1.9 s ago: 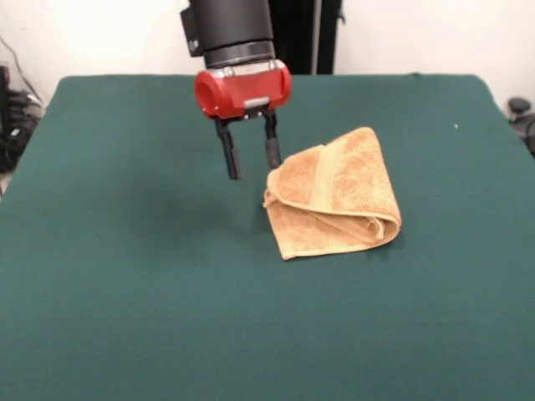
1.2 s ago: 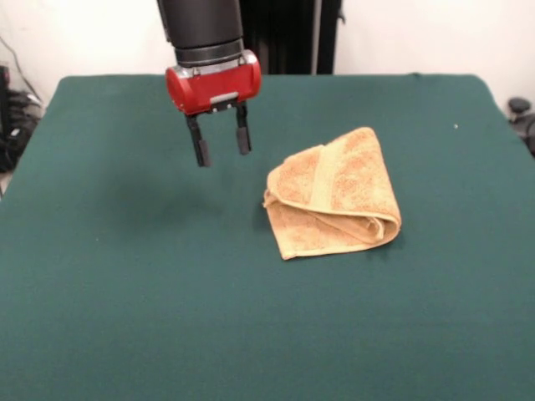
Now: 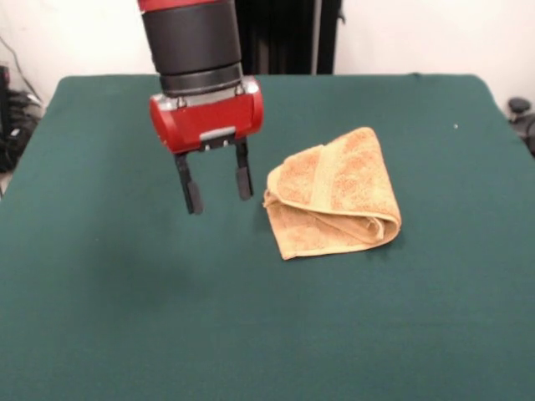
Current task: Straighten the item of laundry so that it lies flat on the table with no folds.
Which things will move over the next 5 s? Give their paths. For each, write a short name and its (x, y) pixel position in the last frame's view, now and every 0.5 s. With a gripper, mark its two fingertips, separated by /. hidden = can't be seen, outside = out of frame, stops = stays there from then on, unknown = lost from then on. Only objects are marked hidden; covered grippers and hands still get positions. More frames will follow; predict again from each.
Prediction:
robot gripper: (196, 212)/(247, 198) (201, 240)/(252, 224) (237, 244)/(281, 225) (237, 239)/(281, 218) (252, 230)/(295, 206) (277, 216)/(314, 189) (290, 207)/(323, 180) (285, 206)/(319, 179) (272, 209)/(307, 182) (267, 215)/(303, 188) (267, 219)/(304, 192)

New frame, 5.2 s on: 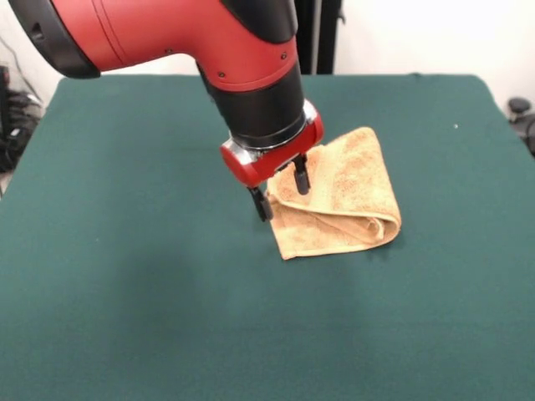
orange towel: (334, 197) (334, 197) (334, 197) (334, 197) (334, 197) (334, 197) (334, 197) (334, 197) (334, 198) (322, 201) (296, 209)
robot gripper: (267, 220)/(304, 193) (257, 216)/(294, 190) (253, 217)/(290, 192) (259, 220)/(295, 195) (268, 224)/(301, 199) (270, 228)/(303, 203) (278, 224)/(298, 209) (283, 221)/(294, 213) (280, 220)/(292, 212) (263, 208)/(276, 201) (233, 184)/(248, 177)

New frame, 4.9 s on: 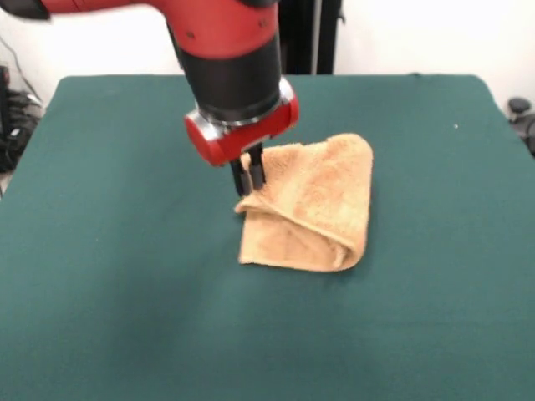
orange towel: (308, 204) (261, 215) (157, 178) (127, 177) (128, 206) (165, 228) (199, 248) (241, 270) (258, 277) (266, 281) (272, 292)
robot gripper: (244, 195)/(258, 188) (201, 153)/(219, 147) (107, 75)/(129, 71) (86, 44)/(109, 42) (102, 58)/(125, 56) (164, 73)/(185, 72) (226, 94)/(245, 94) (322, 122)/(336, 126) (336, 123)/(349, 128) (322, 130)/(335, 136) (324, 148)/(337, 155)

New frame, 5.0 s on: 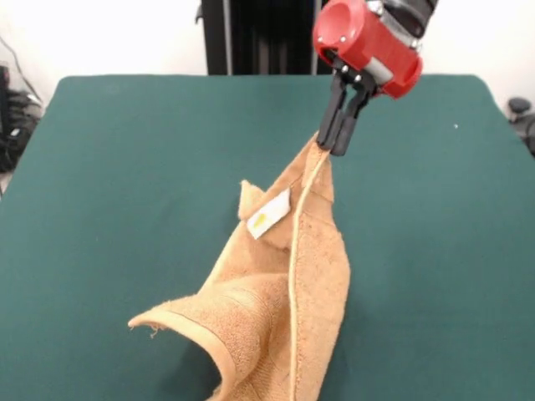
orange towel: (272, 292) (268, 296) (270, 292) (272, 284) (281, 280) (289, 288) (297, 293) (304, 292) (309, 292) (327, 292) (337, 294)
robot gripper: (324, 148)/(337, 155) (286, 154)/(299, 162) (302, 146)/(316, 153) (337, 132)/(352, 140) (377, 146)/(392, 154) (408, 180)/(421, 186) (412, 207)/(423, 212) (405, 194)/(416, 199) (418, 175)/(429, 182) (455, 182)/(467, 189) (472, 192)/(483, 199)

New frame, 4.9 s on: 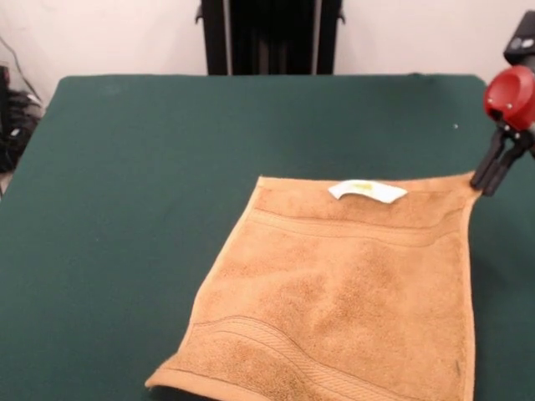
orange towel: (338, 292) (334, 299) (338, 301) stops
robot gripper: (476, 188)/(487, 195) (462, 202)/(473, 209) (456, 198)/(479, 211) (453, 191)/(484, 209) (450, 175)/(485, 193) (414, 133)/(464, 152) (404, 98)/(467, 117) (401, 97)/(466, 116) (372, 109)/(436, 126) (320, 129)/(380, 146) (287, 150)/(345, 164)

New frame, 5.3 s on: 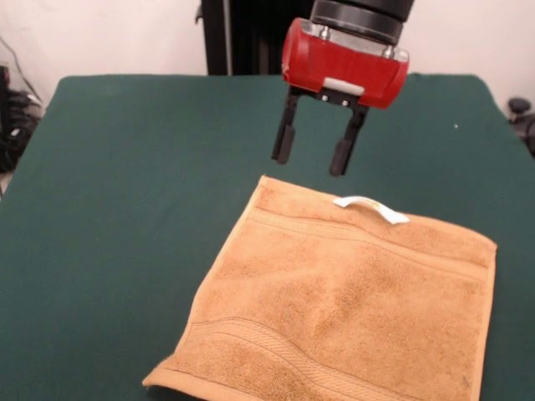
orange towel: (340, 303) (340, 303) (340, 303) (340, 303) (340, 303) (340, 303) (339, 305) (339, 305) (336, 304) (331, 302) (328, 300)
robot gripper: (280, 162)/(336, 175) (303, 173)/(330, 179) (310, 186)/(325, 189) (308, 203)/(323, 206) (306, 218)/(319, 220) (292, 220)/(302, 221) (286, 228)/(296, 228) (285, 229)/(295, 227) (283, 226)/(292, 224) (278, 220)/(287, 218) (273, 217)/(283, 216)

